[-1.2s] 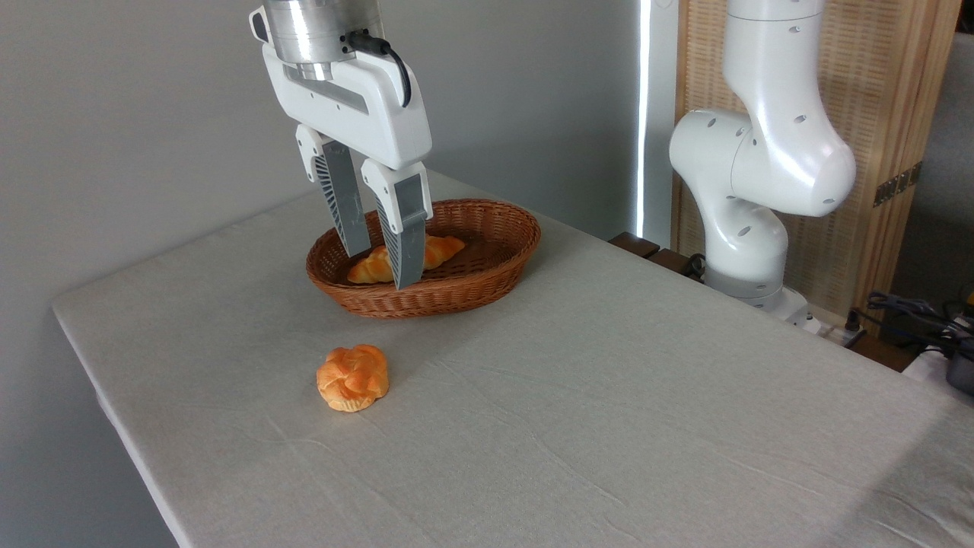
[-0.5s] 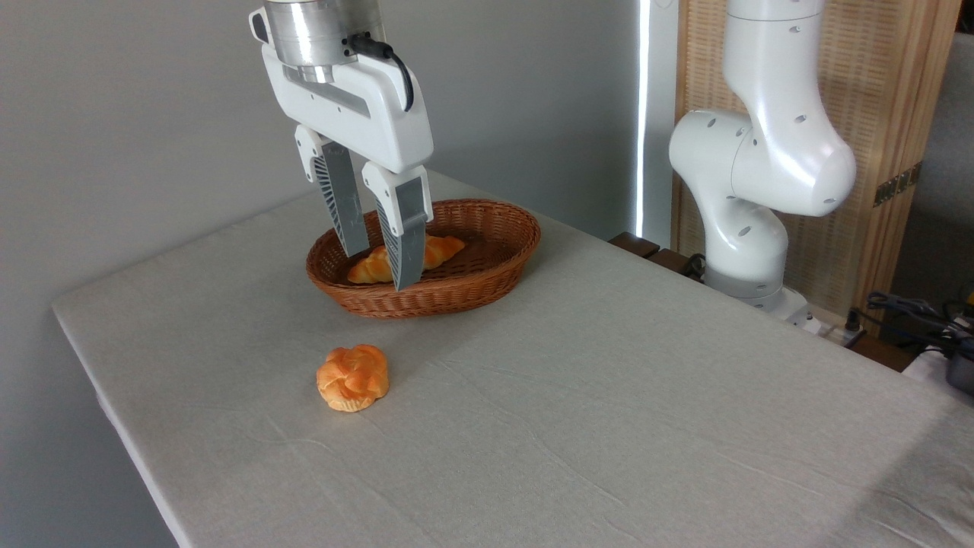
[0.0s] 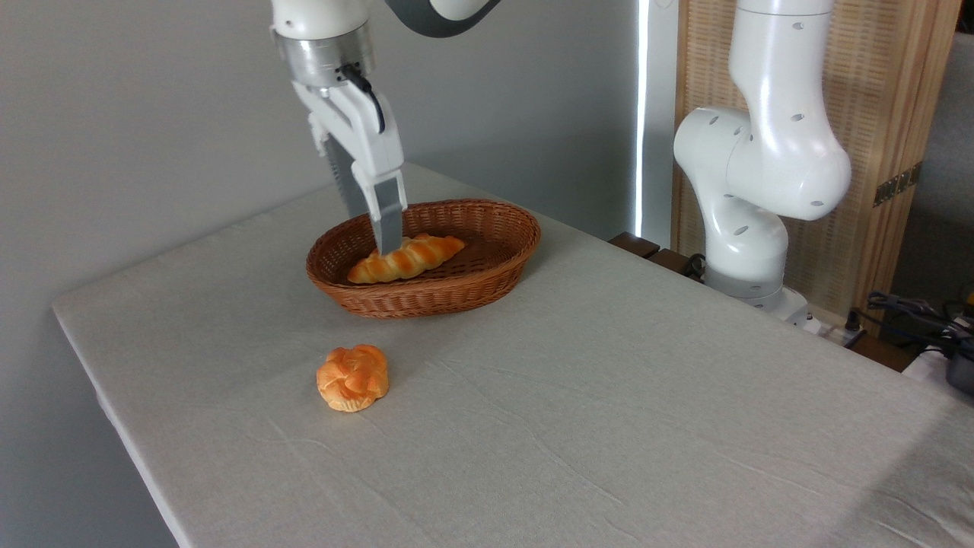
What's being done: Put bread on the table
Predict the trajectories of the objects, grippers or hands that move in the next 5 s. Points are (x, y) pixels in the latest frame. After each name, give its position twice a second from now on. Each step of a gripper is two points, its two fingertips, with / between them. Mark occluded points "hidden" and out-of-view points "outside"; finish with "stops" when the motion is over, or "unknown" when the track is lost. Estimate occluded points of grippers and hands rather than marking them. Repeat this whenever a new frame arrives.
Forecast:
long braided bread: (405, 259) (405, 259) (405, 259) (405, 259) (405, 259) (413, 304) (422, 360) (432, 416) (430, 425) (429, 435) (429, 435)
robot gripper: (359, 219)/(390, 253) (370, 231)/(393, 263) (380, 242)/(397, 272) (383, 246)/(396, 272) (385, 250)/(394, 271) (391, 294)/(403, 316) (399, 348)/(414, 372) (406, 402)/(425, 428) (380, 370)/(412, 404) (350, 329)/(400, 371) (348, 232)/(398, 263)

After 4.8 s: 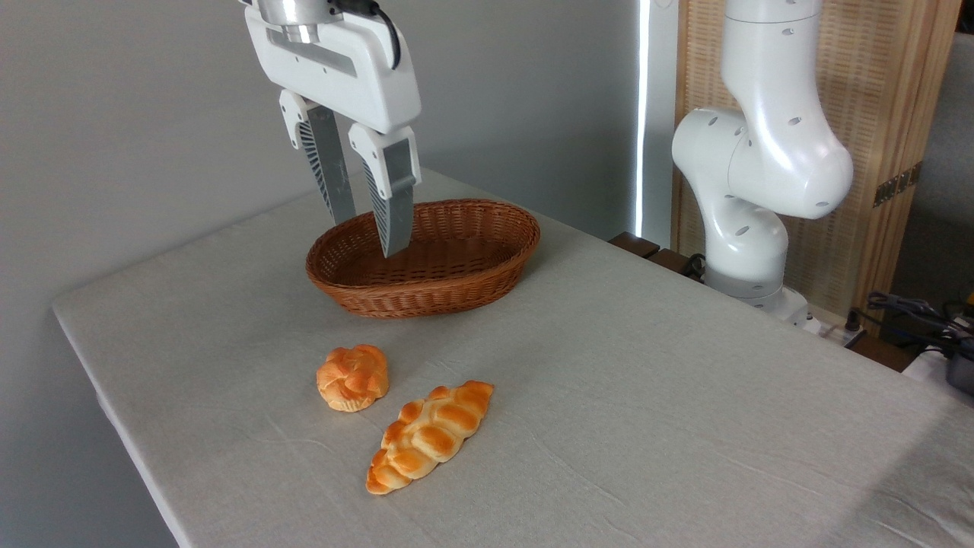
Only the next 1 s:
robot gripper: (344, 224)/(394, 256) (353, 244)/(405, 274) (347, 254)/(400, 285)

